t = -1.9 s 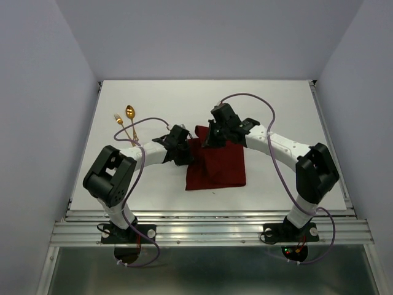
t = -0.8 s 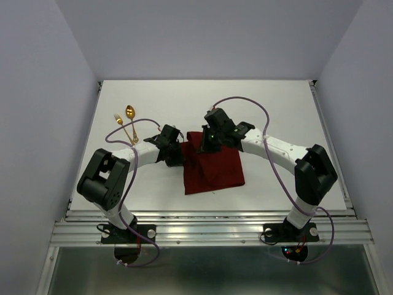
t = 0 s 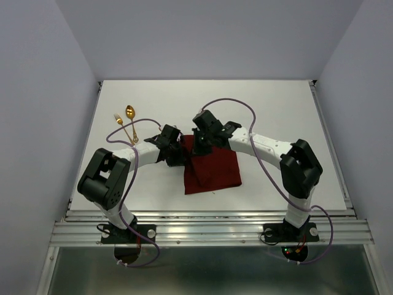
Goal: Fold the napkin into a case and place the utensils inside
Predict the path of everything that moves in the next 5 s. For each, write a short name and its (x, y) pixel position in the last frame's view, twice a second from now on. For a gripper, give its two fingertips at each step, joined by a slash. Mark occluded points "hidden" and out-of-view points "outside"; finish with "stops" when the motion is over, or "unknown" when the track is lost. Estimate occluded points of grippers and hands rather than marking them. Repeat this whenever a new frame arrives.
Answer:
dark red napkin: (211, 163) (209, 163) (208, 163) (207, 163) (206, 163) (206, 163) (206, 163) (214, 154) (217, 150) stops
robot's left gripper: (184, 164)/(184, 164) (185, 164)/(185, 164) (185, 164)/(185, 164) (176, 166)/(176, 166) (168, 167)/(173, 165) (172, 183)/(182, 180) (179, 183)/(182, 182) (187, 173)/(187, 173) (190, 164)/(190, 164) (182, 170)/(191, 169) (185, 170)/(192, 168)
robot's right gripper: (190, 155)/(190, 155) (186, 156)/(186, 156) (183, 157)/(183, 157) (184, 156)/(194, 157) (207, 160)/(217, 160) (227, 162)/(240, 165) (229, 175)/(238, 177) (237, 171)/(237, 171) (237, 162)/(250, 167) (237, 162)/(252, 168) (239, 168)/(243, 169)

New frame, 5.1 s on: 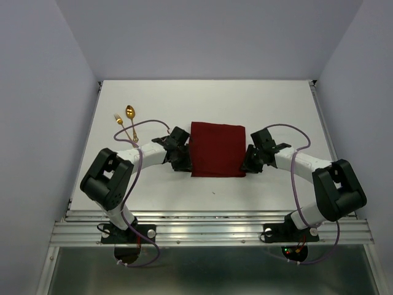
dark red napkin: (217, 149) (217, 149) (217, 149) (217, 149) (216, 151) (217, 153) (217, 155) (217, 159) (218, 163) stops
robot's left gripper: (187, 170)/(192, 169) (190, 169)/(190, 169) (190, 159)/(190, 159) (194, 156)/(194, 156) (192, 172)/(192, 172) (192, 177)/(192, 177) (202, 152)/(202, 152) (199, 178)/(199, 178) (194, 158)/(206, 158) (191, 159)/(200, 158) (183, 149)/(191, 147)
robot's right gripper: (239, 169)/(243, 171) (239, 169)/(242, 170) (238, 168)/(242, 170) (240, 162)/(240, 163) (242, 167)/(243, 167) (241, 168)/(244, 169) (243, 161)/(243, 161) (245, 169)/(248, 172) (244, 158)/(254, 164) (246, 163)/(246, 163) (246, 165)/(247, 165)

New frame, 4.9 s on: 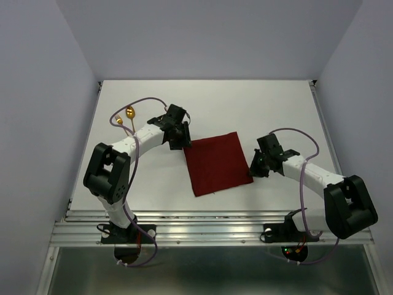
dark red napkin: (218, 164) (217, 163) (216, 162) (211, 157) (210, 155) (210, 154) (218, 153) stops
robot's left gripper: (183, 148)/(191, 147) (183, 152)/(189, 151) (187, 148)/(187, 148) (190, 131)/(190, 131) (180, 131)/(192, 129) (172, 165)/(183, 162) (199, 178)/(208, 177) (190, 151)/(198, 150) (166, 149)/(174, 145) (152, 152)/(160, 147) (153, 155)/(161, 150)
robot's right gripper: (248, 173)/(248, 173) (236, 144)/(236, 144) (234, 140)/(235, 140) (236, 129)/(237, 129) (234, 144)/(246, 148) (234, 137)/(236, 137) (233, 129)/(248, 132) (235, 141)/(249, 144) (206, 152)/(207, 152) (190, 146)/(190, 146) (187, 140)/(187, 140)

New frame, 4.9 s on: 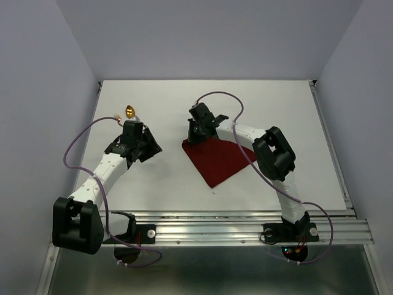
dark red napkin: (219, 154) (218, 154) (218, 153) (217, 153) (217, 153) (215, 163) (213, 170) stops
robot's left gripper: (153, 154)/(161, 149) (154, 156)/(162, 152) (154, 158)/(162, 153) (156, 157)/(164, 152) (158, 157)/(166, 152) (159, 160)/(166, 155) (157, 159)/(166, 154) (152, 155)/(161, 151) stops
robot's right gripper: (188, 142)/(188, 142) (186, 144)/(186, 144) (183, 139)/(183, 139) (185, 147)/(185, 147) (228, 121)/(228, 121) (239, 144)/(239, 144) (226, 148)/(230, 148) (190, 187)/(197, 182) (184, 194)/(191, 189) stops

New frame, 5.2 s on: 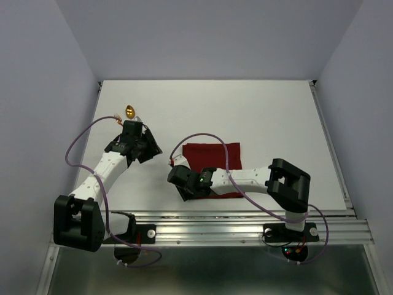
robot's right gripper: (183, 193)/(188, 189) (183, 194)/(188, 191) (186, 192)/(186, 192) (194, 182)/(194, 182) (211, 153)/(211, 153) (225, 144)/(226, 145) (226, 148)/(227, 148) (228, 148)/(228, 148) (228, 149)/(228, 149) (218, 153)/(218, 153) (202, 163)/(202, 163)

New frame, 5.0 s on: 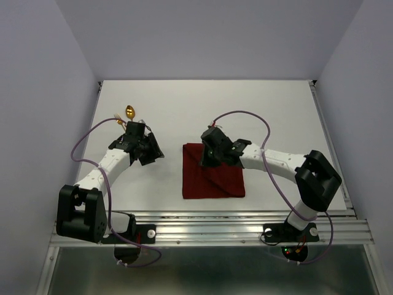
robot's left gripper: (155, 160)/(163, 156) (155, 160)/(163, 156) (156, 160)/(164, 155) (162, 157)/(170, 153) (170, 156)/(177, 153) (178, 153)/(184, 151) (187, 150)/(191, 149) (195, 144)/(195, 144) (194, 142)/(194, 142) (189, 137)/(189, 137) (191, 149)/(191, 149)
robot's right gripper: (200, 162)/(201, 162) (200, 160)/(200, 160) (217, 155)/(218, 155) (224, 149)/(224, 149) (225, 149)/(225, 149) (229, 147)/(233, 148) (235, 156)/(239, 157) (238, 178)/(239, 178) (242, 182)/(243, 182) (236, 178)/(237, 178) (239, 185)/(240, 186)

